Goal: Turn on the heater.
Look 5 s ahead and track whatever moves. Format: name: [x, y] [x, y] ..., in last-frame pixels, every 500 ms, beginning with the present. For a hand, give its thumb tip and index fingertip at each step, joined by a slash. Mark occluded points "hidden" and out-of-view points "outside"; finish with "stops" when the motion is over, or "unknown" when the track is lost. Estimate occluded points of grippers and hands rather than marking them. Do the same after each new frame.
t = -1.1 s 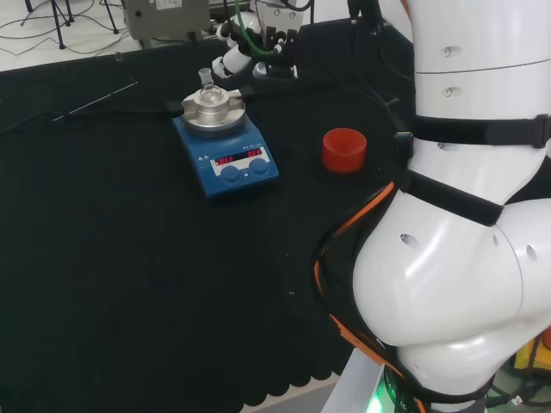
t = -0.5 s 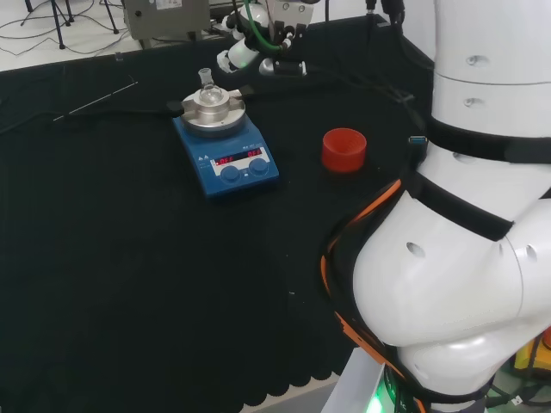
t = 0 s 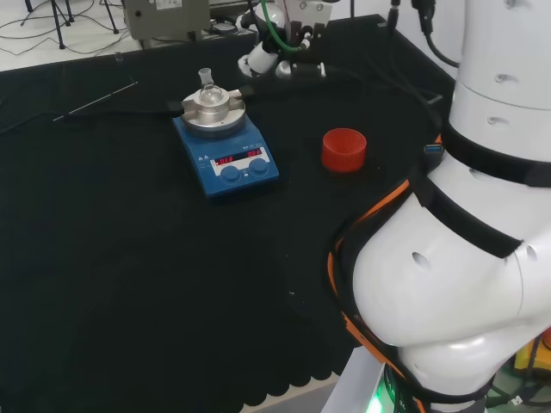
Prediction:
robot hand: [244, 66]/[240, 23] [259, 82]/[245, 41] [272, 101]/[248, 64] [276, 128]/[246, 98] [272, 143]/[241, 121] [268, 154]/[236, 135] [262, 162]/[231, 144] [260, 168]/[230, 153] [261, 172]/[231, 160] [264, 173]/[234, 161] [266, 174]/[235, 162]

